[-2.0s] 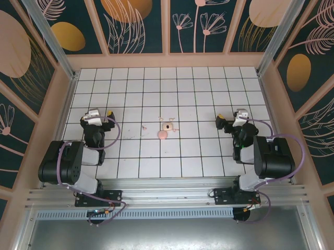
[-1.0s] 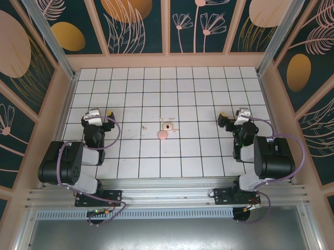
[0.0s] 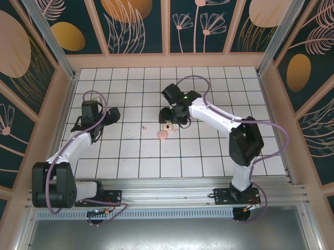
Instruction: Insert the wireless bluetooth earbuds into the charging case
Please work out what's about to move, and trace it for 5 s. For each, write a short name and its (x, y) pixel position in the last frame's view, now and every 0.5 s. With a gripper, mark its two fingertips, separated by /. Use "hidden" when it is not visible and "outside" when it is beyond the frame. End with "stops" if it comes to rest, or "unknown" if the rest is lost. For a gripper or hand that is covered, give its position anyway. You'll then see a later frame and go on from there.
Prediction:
round pink charging case: (163, 135) (163, 135) (163, 135) (161, 135) (162, 131) (152, 104) (145, 105) (138, 103) (137, 103) (139, 91) (142, 78)
robot's left gripper: (101, 117)/(115, 112) (105, 122)/(118, 117) (106, 124)/(120, 118) (107, 124)/(121, 118) (113, 116)/(123, 112) (127, 97)/(132, 96) (134, 100)/(137, 99) (136, 103)/(140, 103) (137, 103)/(138, 103) (138, 96)/(139, 96) (140, 78)/(140, 79)
robot's right gripper: (164, 121)/(177, 121) (158, 131)/(169, 130) (157, 135)/(168, 135) (157, 135)/(166, 135) (158, 131)/(166, 131) (148, 105)/(155, 101) (144, 107)/(148, 99) (138, 107)/(141, 98) (138, 108)/(140, 99) (150, 107)/(157, 95) (166, 90)/(170, 84)

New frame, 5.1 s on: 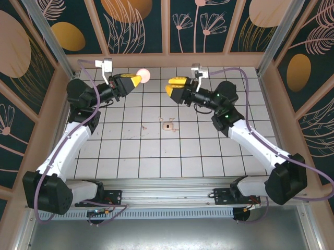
round pink charging case: (143, 76) (145, 75) (147, 75) (148, 76) (151, 80) (160, 87) (164, 96) (155, 106) (152, 111) (148, 112) (148, 112)
robot's left gripper: (139, 77)/(140, 77) (141, 75)/(142, 76) (144, 76)/(144, 77) (144, 76)/(144, 78) (145, 79)/(148, 86) (141, 87)/(147, 97) (139, 95)/(145, 107) (143, 107)/(147, 119) (145, 108)/(148, 118) (147, 110)/(149, 118) (148, 111)/(149, 117)
robot's right gripper: (166, 87)/(169, 82) (158, 74)/(158, 68) (153, 77)/(151, 71) (151, 77)/(150, 75) (155, 80)/(155, 78) (163, 86)/(164, 84) (167, 98)/(167, 95) (156, 108)/(156, 105) (154, 113)/(154, 110) (150, 114)/(149, 110) (150, 115)/(150, 111)

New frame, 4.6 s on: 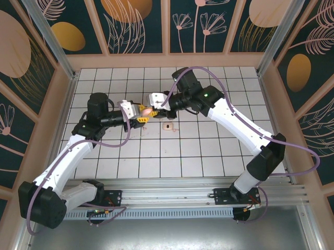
round pink charging case: (148, 112) (147, 112) (147, 111) (148, 110) (149, 109) (149, 109) (145, 111) (140, 113) (138, 114) stops
robot's left gripper: (147, 110)/(149, 118) (148, 111)/(149, 117) (148, 112)/(149, 116) (148, 110)/(149, 114) (148, 111)/(149, 115) (149, 111)/(150, 115) (150, 112)/(151, 115) (143, 117)/(145, 119) (139, 115)/(140, 117) stops
robot's right gripper: (150, 114)/(149, 110) (150, 115)/(150, 111) (150, 115)/(149, 109) (150, 112)/(150, 106) (152, 105)/(152, 98) (153, 105)/(153, 97) (159, 104)/(161, 96) (168, 100)/(173, 97) (176, 120)/(182, 120) (171, 125)/(177, 123) (170, 130)/(177, 128)

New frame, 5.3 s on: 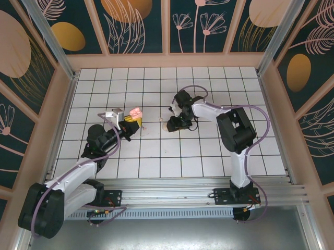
pink earbud: (175, 130) (176, 135) (175, 137) (174, 137) hidden hidden hidden hidden hidden hidden (149, 103)
robot's right gripper: (170, 131)/(177, 130) (170, 138)/(176, 136) (173, 130)/(180, 127) (171, 136)/(177, 132) (171, 138)/(177, 135) (172, 139)/(177, 136) (173, 139)/(176, 136) (170, 135)/(174, 134) (167, 121)/(171, 120) (159, 105)/(162, 104) (148, 104)/(150, 101)

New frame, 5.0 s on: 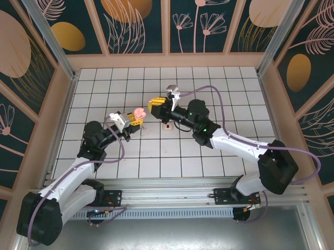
pink earbud: (149, 103) (142, 109) (141, 110) stops
robot's right gripper: (149, 104)/(151, 101) (143, 109)/(145, 106) (142, 111)/(144, 108) (141, 113)/(142, 110) (140, 114)/(142, 111) (140, 114)/(143, 110) (140, 115)/(144, 109) (140, 114)/(146, 106) (144, 113)/(151, 104) (143, 113)/(150, 105) (142, 110)/(148, 104)

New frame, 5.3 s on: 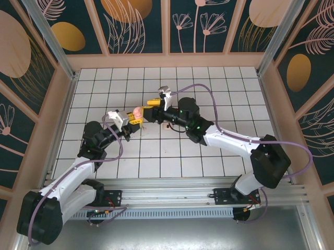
round pink charging case: (139, 113) (139, 113) (138, 113) (138, 113) (138, 113) (138, 113) (139, 113) (137, 112) (124, 111) (113, 112) (110, 114)
pink earbud: (140, 111) (141, 111) (141, 111) (140, 111) (140, 111) (140, 111) (140, 112) (139, 111) (126, 110) (115, 111) (112, 114)
robot's left gripper: (140, 116)/(142, 118) (140, 115)/(142, 118) (140, 115)/(142, 118) (139, 115)/(141, 117) (139, 115)/(141, 117) (140, 115)/(141, 118) (140, 115)/(142, 118) (138, 114)/(140, 116) (128, 112)/(130, 113) (116, 114)/(118, 114) (113, 119)/(115, 118)
robot's right gripper: (142, 108)/(148, 103) (145, 111)/(153, 104) (142, 113)/(149, 105) (144, 112)/(151, 105) (146, 112)/(152, 104) (144, 109)/(150, 101) (142, 110)/(148, 103) (144, 110)/(150, 104) (147, 99)/(157, 96) (146, 106)/(157, 105) (142, 120)/(152, 118)

